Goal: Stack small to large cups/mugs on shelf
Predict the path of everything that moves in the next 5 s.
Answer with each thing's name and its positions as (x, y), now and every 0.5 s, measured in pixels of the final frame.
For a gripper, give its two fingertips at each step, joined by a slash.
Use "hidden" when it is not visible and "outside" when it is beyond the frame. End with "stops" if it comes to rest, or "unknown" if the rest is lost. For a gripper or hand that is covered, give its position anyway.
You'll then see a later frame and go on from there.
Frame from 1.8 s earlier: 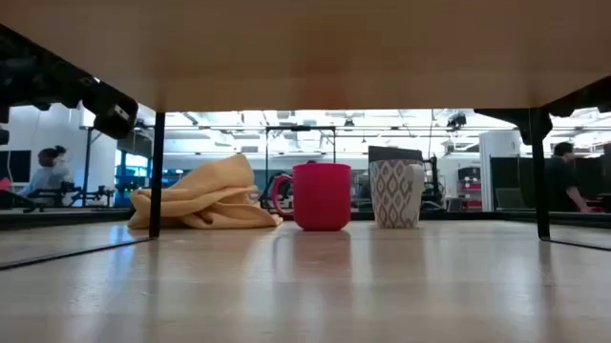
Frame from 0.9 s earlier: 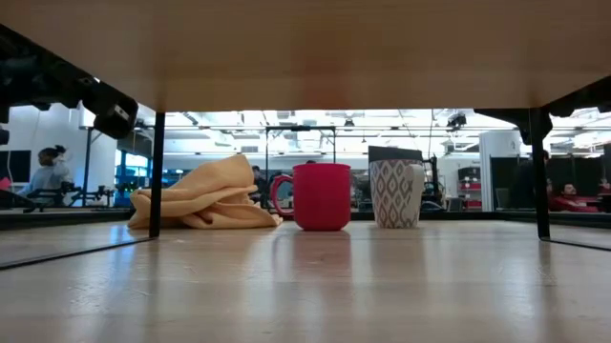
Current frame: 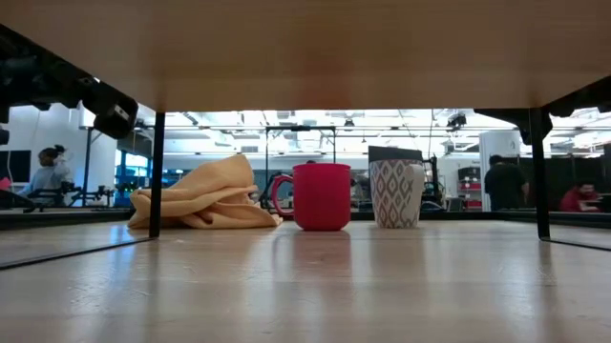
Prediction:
left gripper: (176, 99)/(181, 101) (176, 98)/(181, 100) (178, 79)/(184, 81) outside outside outside outside outside outside outside outside

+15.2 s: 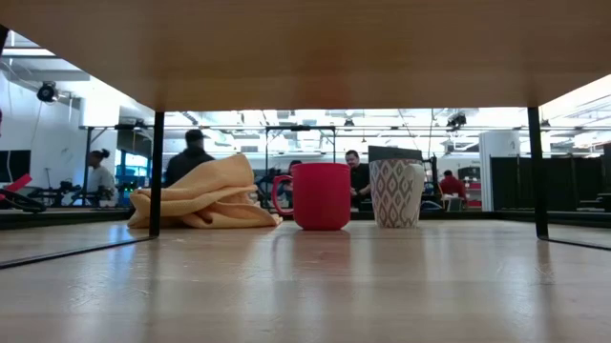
right gripper: outside outside outside outside outside outside outside (411, 142)/(429, 149) (408, 152)/(426, 157) (409, 164)/(428, 168) (408, 170)/(427, 174)

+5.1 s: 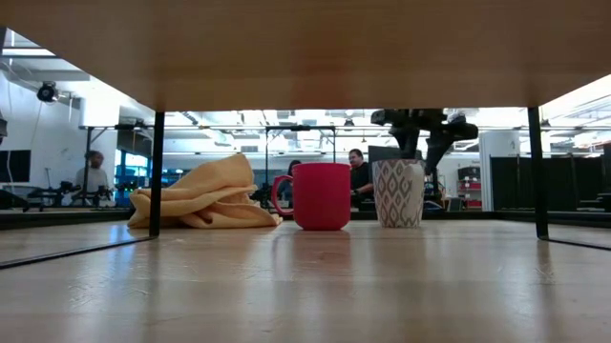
white diamond-patterned mug: (398, 193) (398, 193) (398, 193) (397, 192) (401, 161) (390, 98) hidden hidden hidden hidden hidden
right gripper: (408, 171)/(427, 175) (409, 177)/(425, 183) (412, 177)/(422, 181) (415, 176)/(420, 178) (420, 142)/(426, 144) (409, 77)/(415, 79) outside outside outside outside outside

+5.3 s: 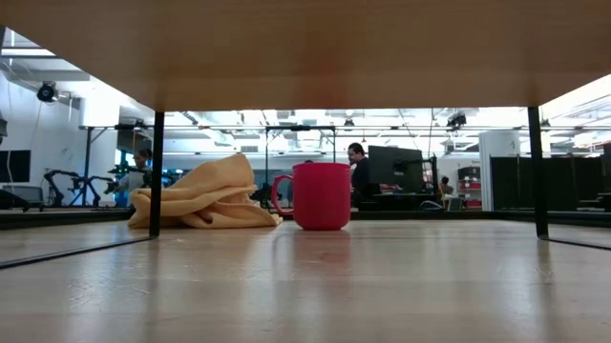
red mug: (318, 196) (318, 196) (318, 196) (318, 196) (318, 196) (318, 196) (318, 196) (308, 195) (296, 194) (285, 194) (275, 195)
right gripper: outside outside outside outside outside (355, 126)/(367, 131) (349, 145)/(361, 151) (339, 164)/(354, 170) (333, 164)/(348, 170) (328, 158)/(342, 165) (324, 152)/(336, 160)

